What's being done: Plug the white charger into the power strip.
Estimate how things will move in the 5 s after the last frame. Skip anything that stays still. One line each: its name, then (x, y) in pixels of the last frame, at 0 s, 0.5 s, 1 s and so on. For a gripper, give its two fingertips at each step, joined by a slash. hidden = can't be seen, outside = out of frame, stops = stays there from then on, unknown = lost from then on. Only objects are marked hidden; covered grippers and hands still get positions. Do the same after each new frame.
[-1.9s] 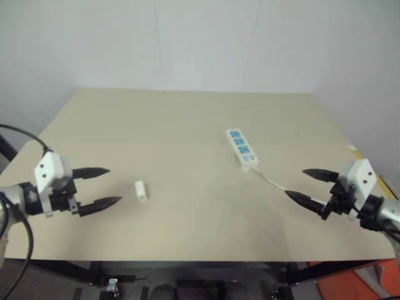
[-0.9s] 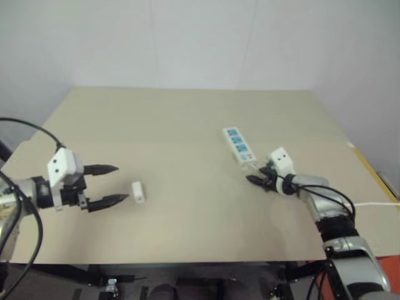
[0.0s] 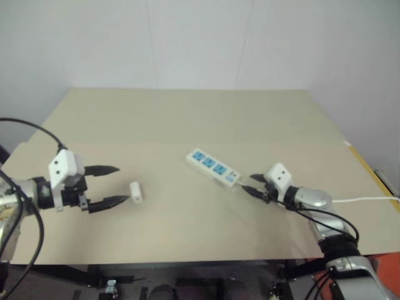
white power strip with blue sockets: (213, 169) (213, 168) (214, 168) (212, 169) (208, 168) (205, 171) (195, 191) (191, 197) (191, 198) (189, 200) (187, 200)
white charger: (136, 193) (136, 193) (137, 193) (135, 193) (132, 194) (132, 194) (132, 195) (131, 195) stops
left gripper: (120, 169)/(130, 196) (121, 167)/(131, 194) (121, 171)/(130, 197) (120, 170)/(129, 197) (120, 170)/(129, 197) (119, 166)/(129, 194) (122, 165)/(131, 193) (124, 165)/(133, 193) (126, 164)/(134, 193) (126, 158)/(132, 187) (123, 159)/(122, 186)
right gripper: (249, 176)/(241, 186) (234, 166)/(219, 179) (233, 164)/(217, 177) (227, 168)/(211, 179) (224, 168)/(209, 179) (221, 169)/(208, 183) (212, 184)/(204, 204) (208, 188)/(201, 209) (207, 189)/(201, 213) (206, 190)/(200, 214) (203, 191)/(198, 213)

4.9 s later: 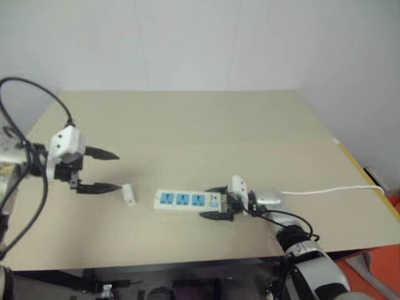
white charger: (129, 195) (127, 195) (126, 195) (128, 195) (130, 193) hidden hidden hidden (164, 180) (178, 167) (191, 167)
left gripper: (120, 158)/(123, 187) (137, 161)/(119, 182) (139, 170)/(110, 183) (138, 183)/(108, 190) (142, 190)/(114, 195) (146, 192)/(121, 197) (148, 193)/(126, 198) (144, 192)/(130, 196) (168, 182)/(160, 190) (186, 164)/(185, 175) (198, 161)/(201, 172)

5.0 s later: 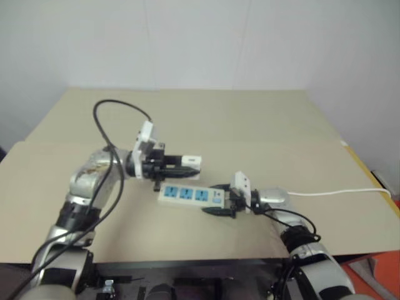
white charger: (191, 167) (195, 186) (199, 190) (202, 191) (204, 192) (201, 193) (200, 194) stops
left gripper: (198, 161)/(201, 172) (201, 180)/(204, 191) (205, 185)/(207, 196) (208, 186)/(210, 196) (209, 186)/(211, 197) (207, 187)/(209, 198) (206, 189)/(208, 199) (204, 190)/(206, 201) (196, 188)/(198, 202) (189, 186)/(189, 204) (183, 187)/(183, 208)

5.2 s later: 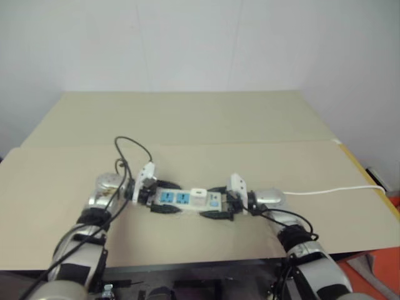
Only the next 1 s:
left gripper: (182, 188)/(182, 211) (157, 160)/(155, 186) (152, 164)/(148, 192)
right gripper: (205, 191)/(199, 214) (208, 190)/(202, 215) (244, 188)/(239, 214)

